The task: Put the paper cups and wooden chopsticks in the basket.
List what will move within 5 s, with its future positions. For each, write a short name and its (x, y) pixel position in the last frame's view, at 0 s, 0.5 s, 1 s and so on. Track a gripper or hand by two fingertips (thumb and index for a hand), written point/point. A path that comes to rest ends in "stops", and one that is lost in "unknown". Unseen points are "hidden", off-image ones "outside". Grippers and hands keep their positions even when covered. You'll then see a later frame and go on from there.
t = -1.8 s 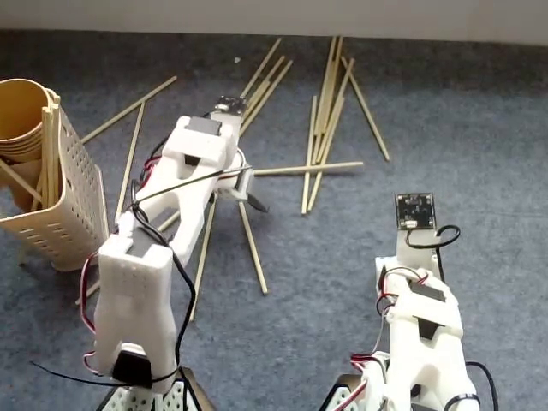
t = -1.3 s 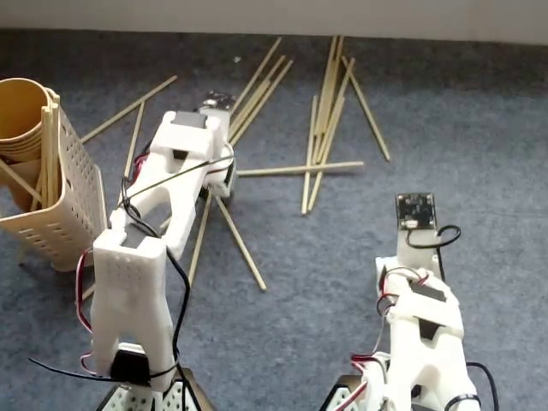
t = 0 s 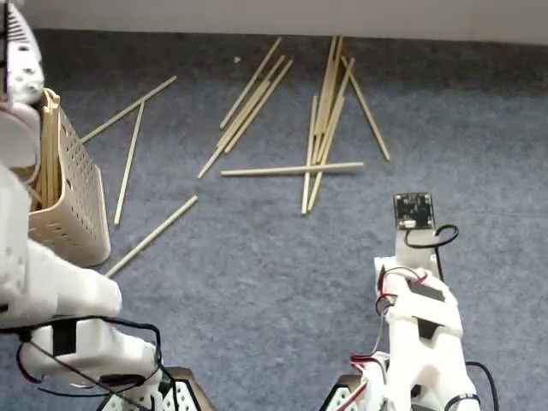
wooden chopstick: hidden hidden hidden hidden (21, 122) hidden (51, 146) stops
wooden chopstick: hidden hidden hidden hidden (19, 125) hidden (51, 154) stops
wooden chopstick: (259, 106) (259, 106) (259, 106) (259, 106) (259, 106) (259, 106) (259, 106) (259, 106) (259, 107) (259, 107) (247, 97)
left gripper: (2, 2)/(12, 3) outside (0, 96)/(0, 96) (2, 94)/(8, 93) (2, 94)/(22, 84) (23, 77)/(66, 64) (127, 84)/(176, 90) (204, 122)/(243, 132) (212, 128)/(244, 138) (217, 133)/(239, 143) (224, 119)/(234, 124)

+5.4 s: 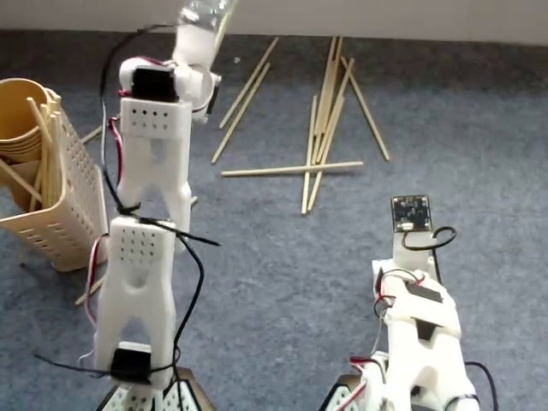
wooden chopstick: (48, 146) hidden (48, 146) (48, 146) (48, 146) (48, 146) hidden (45, 154) stops
wooden chopstick: (208, 51) hidden hidden hidden hidden (14, 111) (33, 135) (47, 152) stops
wooden chopstick: (212, 51) hidden hidden hidden hidden (12, 104) (80, 91) (128, 83) stops
left gripper: (196, 65)/(206, 69) (33, 14)/(41, 14) outside (0, 210)/(0, 211) (0, 108)/(1, 107) (5, 104)/(15, 103) (3, 115)/(30, 109) (16, 120)/(58, 112) (111, 153)/(147, 155) (199, 192)/(227, 202) (223, 203)/(249, 214)
right gripper: (391, 269)/(415, 269) (391, 269)/(415, 269) (391, 269)/(415, 269) (391, 269)/(415, 269) (391, 269)/(415, 269) (391, 269)/(415, 269) (391, 269)/(415, 269) (391, 269)/(415, 269) (391, 269)/(415, 269) (387, 270)/(411, 269) (376, 236)/(401, 235)

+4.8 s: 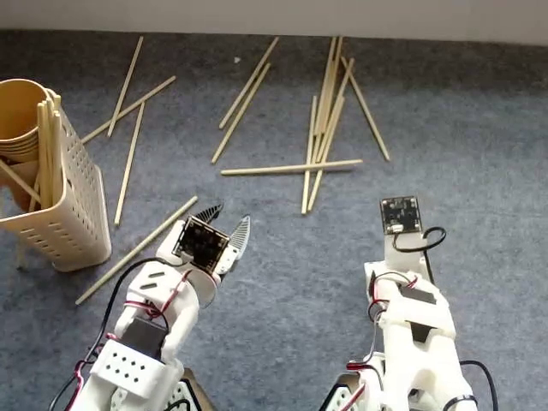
wooden chopstick: (292, 169) (292, 169) (292, 169) (292, 169) (292, 169) (292, 169) (292, 169) (292, 169) (292, 176) (291, 185) (291, 186)
wooden chopstick: (326, 154) (326, 154) (326, 154) (326, 154) (326, 152) (324, 148) (326, 147) (332, 151) (341, 161) (348, 168) (348, 168)
wooden chopstick: (335, 110) (335, 110) (335, 110) (335, 110) (334, 110) (331, 108) (333, 108) (337, 110) (350, 116) (351, 136) (328, 176)
right gripper: (384, 271)/(408, 270) (365, 183)/(392, 184) (348, 136)/(374, 137) (336, 142)/(361, 142) (333, 132)/(355, 134) (329, 115)/(349, 121) (329, 114)/(343, 118) (333, 120)/(342, 120) (346, 127)/(355, 125) (347, 143)/(355, 141) (319, 171)/(328, 168)
hand on the right: outside outside outside outside (315, 404)/(297, 406) (323, 388)/(279, 403) (315, 399)/(291, 401) outside outside outside outside

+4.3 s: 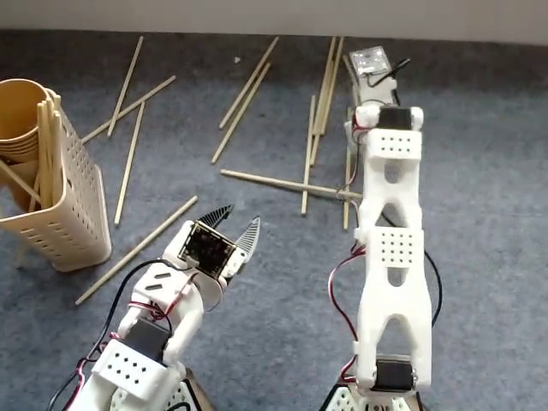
wooden chopstick: (360, 120) (337, 160) (313, 199) (295, 231) stops
left gripper: (233, 205)/(259, 217) (233, 205)/(259, 216) (234, 205)/(259, 216) (226, 199)/(252, 210) (188, 168)/(218, 178) (225, 125)/(276, 143) (209, 120)/(248, 133) (177, 89)/(206, 97) (147, 49)/(168, 53) (116, 8)/(129, 9) (80, 69)/(89, 69)
right gripper: (358, 132)/(366, 130) (330, 160)/(339, 157) (302, 188)/(311, 185) (295, 207)/(307, 203) (374, 189)/(394, 184) (390, 273)/(407, 271) (379, 276)/(395, 272) (378, 268)/(393, 265) (379, 264)/(394, 262) (380, 260)/(395, 258) (380, 259)/(395, 258)

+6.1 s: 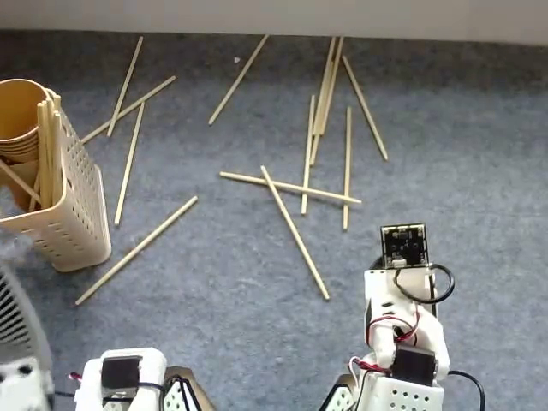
wooden chopstick: hidden (6, 124) (18, 118) (33, 137) (33, 139) (33, 140) (32, 142) (29, 145) (26, 152) (23, 168) hidden
left gripper: (0, 259)/(0, 259) (3, 134)/(14, 131) (18, 148)/(28, 146) (15, 142)/(26, 141) (9, 134)/(16, 130) (4, 125)/(6, 120) (0, 139)/(3, 133) (1, 186)/(10, 184) (3, 231)/(20, 231) (5, 258)/(23, 257) (2, 275)/(5, 271)

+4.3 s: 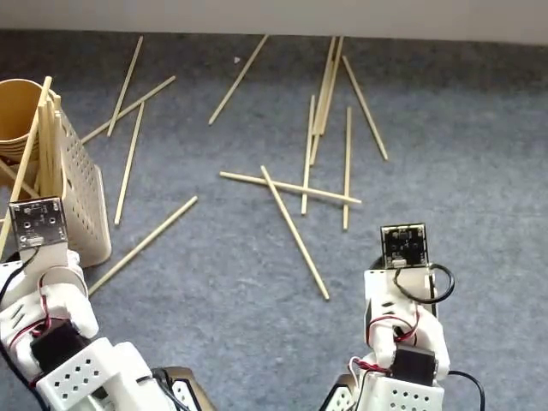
wooden chopstick: (23, 168) hidden hidden (37, 303) (43, 301) stops
left gripper: (7, 253)/(34, 252) (1, 267)/(6, 265) (6, 289)/(19, 284) (18, 309)/(43, 302) (33, 303)/(57, 297) (38, 255)/(68, 253) (140, 228)/(171, 237) (175, 229)/(204, 242) (175, 229)/(204, 241) (177, 224)/(206, 236) (183, 219)/(213, 230)

